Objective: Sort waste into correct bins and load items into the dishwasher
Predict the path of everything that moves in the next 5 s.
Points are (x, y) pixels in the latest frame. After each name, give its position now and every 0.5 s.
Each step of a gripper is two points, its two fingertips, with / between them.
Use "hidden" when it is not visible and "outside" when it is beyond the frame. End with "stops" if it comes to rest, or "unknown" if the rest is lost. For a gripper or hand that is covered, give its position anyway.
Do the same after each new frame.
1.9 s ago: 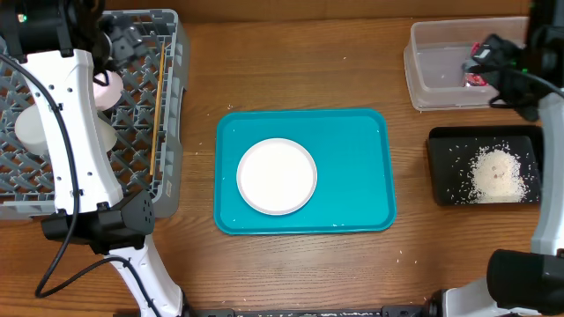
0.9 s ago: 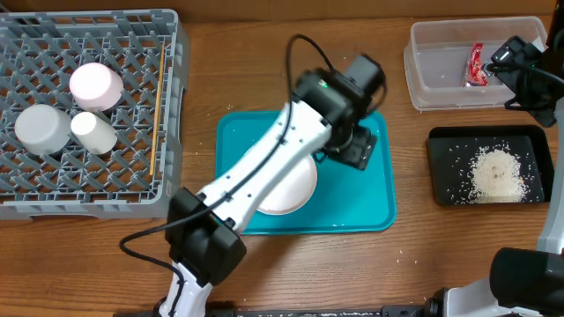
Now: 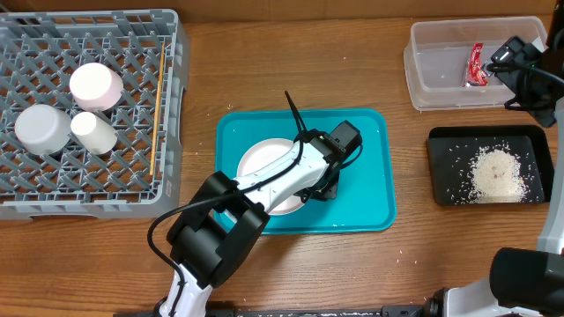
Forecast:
white round plate: (277, 176) (259, 128) (200, 63) (169, 32) (167, 33) (160, 37) (163, 44) (163, 67) stops
left gripper: (321, 195)/(302, 188) (296, 129)/(282, 122) (225, 53)/(215, 48) (185, 32)/(176, 24) (180, 46)/(171, 35) (171, 54)/(163, 43) (170, 61)/(162, 51) (152, 63)/(143, 53) (118, 63)/(120, 51) (184, 118)/(171, 107) (223, 172)/(200, 160)

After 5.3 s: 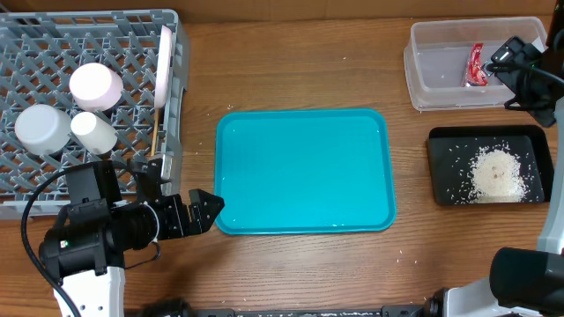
left gripper: (224, 203)/(197, 189) (215, 188)/(196, 183) (228, 187)/(179, 181) (210, 189)/(162, 187) (206, 185)/(156, 183) stops
right gripper: (499, 62)/(536, 109) (499, 62)/(536, 109) (499, 62)/(536, 109) (499, 62)/(536, 109) (499, 62)/(536, 109) (499, 62)/(536, 109) (499, 62)/(536, 109) (497, 71)/(531, 112) (494, 86)/(522, 118) (422, 146)/(458, 164) (403, 173)/(440, 178)

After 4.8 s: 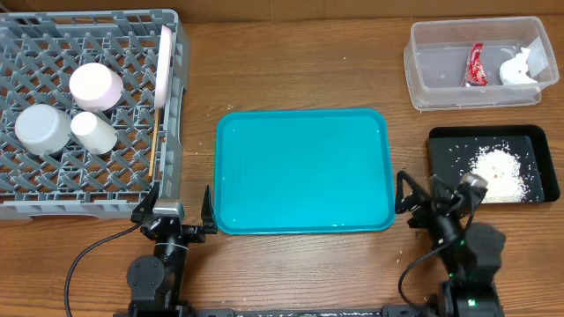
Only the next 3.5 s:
right gripper: (400, 172)/(436, 178) (408, 174)/(446, 179) (412, 175)/(453, 179) (411, 176)/(457, 179) stops

